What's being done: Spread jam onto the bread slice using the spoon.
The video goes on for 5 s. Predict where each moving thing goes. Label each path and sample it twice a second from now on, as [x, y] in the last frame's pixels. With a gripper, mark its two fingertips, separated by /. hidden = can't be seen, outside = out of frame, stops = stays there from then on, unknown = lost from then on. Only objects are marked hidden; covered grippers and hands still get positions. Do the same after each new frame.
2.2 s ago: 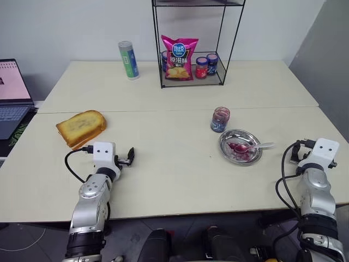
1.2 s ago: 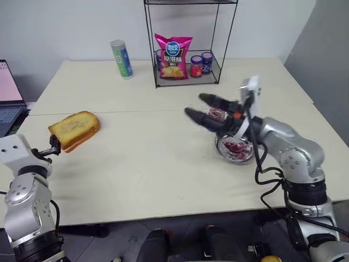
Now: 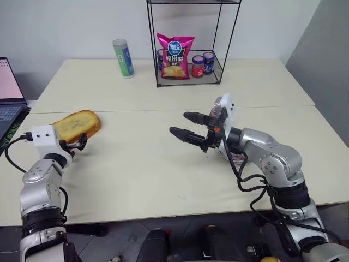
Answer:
toasted bread slice: [76, 127] [77, 126] [77, 125] [76, 124] [105, 111] [142, 125] [171, 144] [175, 149] stops
left gripper: [85, 133]/[82, 141] [79, 136]/[78, 143] [79, 135]/[78, 140] [74, 135]/[73, 139] [99, 121]/[98, 125] [132, 133]/[131, 136] [160, 153]/[158, 156] [156, 156]/[162, 163] [152, 147]/[163, 161] [169, 138]/[180, 161] [195, 135]/[206, 161]
right gripper: [170, 129]/[183, 114] [172, 127]/[186, 112] [176, 122]/[191, 109] [179, 119]/[193, 108] [182, 119]/[197, 108] [191, 135]/[206, 121] [202, 149]/[215, 134] [216, 149]/[229, 136] [248, 142]/[254, 141] [266, 134]/[268, 142] [259, 130]/[261, 139]

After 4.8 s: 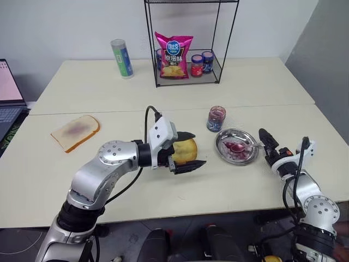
metal spoon: [249, 146] [248, 146] [246, 144] [243, 113] [234, 96] [226, 99] [221, 106] [219, 107] [220, 104] [223, 103] [225, 102]
left gripper: [196, 136]/[207, 162] [193, 134]/[204, 159] [189, 136]/[200, 161] [181, 122]/[195, 145] [178, 111]/[194, 132] [177, 110]/[193, 130] [175, 109]/[192, 129] [174, 109]/[190, 129] [172, 107]/[189, 128] stops
right gripper: [261, 129]/[262, 139] [257, 132]/[258, 140] [258, 133]/[260, 139] [254, 97]/[256, 104] [243, 79]/[244, 85] [229, 83]/[230, 88] [218, 93]/[221, 97] [217, 95]/[220, 99] [223, 91]/[225, 96] [228, 89]/[230, 94] [231, 87]/[232, 92]

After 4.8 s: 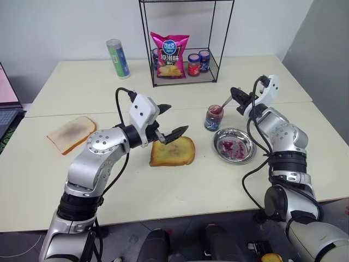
metal spoon: [225, 103] [224, 101] [223, 98] [219, 103] [217, 108] [220, 104] [222, 103] [224, 104] [225, 104] [228, 102] [216, 108]
left gripper: [172, 106]/[189, 126] [172, 106]/[189, 126] [173, 106]/[190, 126] [173, 106]/[190, 126] [173, 106]/[190, 126] [173, 106]/[189, 126] [172, 105]/[189, 126] [172, 106]/[189, 126] [172, 106]/[189, 126] [173, 104]/[190, 125] [164, 113]/[181, 132]
right gripper: [232, 88]/[233, 93] [231, 85]/[232, 90] [230, 81]/[231, 87] [219, 89]/[221, 94] [214, 96]/[216, 100] [223, 91]/[225, 96] [229, 88]/[230, 94] [232, 88]/[233, 94] [235, 88]/[237, 93] [239, 87]/[240, 93] [225, 93]/[226, 98]

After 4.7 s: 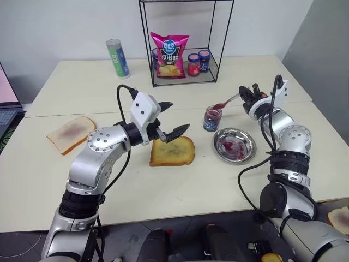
metal spoon: [230, 100] [207, 113] [185, 125] [170, 134] [179, 134] [189, 130] [177, 131] [179, 139] [189, 142] [171, 142] [183, 140]
left gripper: [173, 104]/[190, 124] [157, 119]/[175, 138] [141, 134]/[159, 152] [128, 146]/[147, 162] [135, 135]/[153, 153] [138, 133]/[155, 152] [138, 133]/[155, 152] [137, 135]/[155, 153] [137, 132]/[155, 150] [137, 136]/[154, 155] [138, 134]/[155, 154]
right gripper: [241, 86]/[242, 92] [214, 97]/[215, 103] [186, 108]/[188, 113] [166, 117]/[167, 121] [177, 120]/[179, 123] [190, 114]/[191, 118] [183, 115]/[185, 120] [186, 124]/[188, 129] [195, 127]/[197, 132] [178, 125]/[179, 130] [190, 124]/[192, 129]

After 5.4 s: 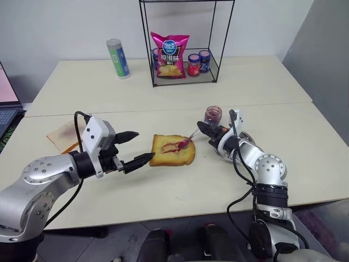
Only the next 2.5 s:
metal spoon: [190, 138] [212, 138] [234, 139] [251, 139] [249, 141] [247, 142]
left gripper: [139, 134]/[155, 153] [163, 133]/[177, 155] [188, 133]/[198, 158] [206, 135]/[214, 160] [201, 131]/[210, 157] [187, 124]/[197, 147]
right gripper: [198, 122]/[200, 127] [221, 123]/[222, 129] [244, 125]/[245, 131] [262, 127]/[263, 133] [269, 120]/[270, 127] [283, 107]/[284, 115]

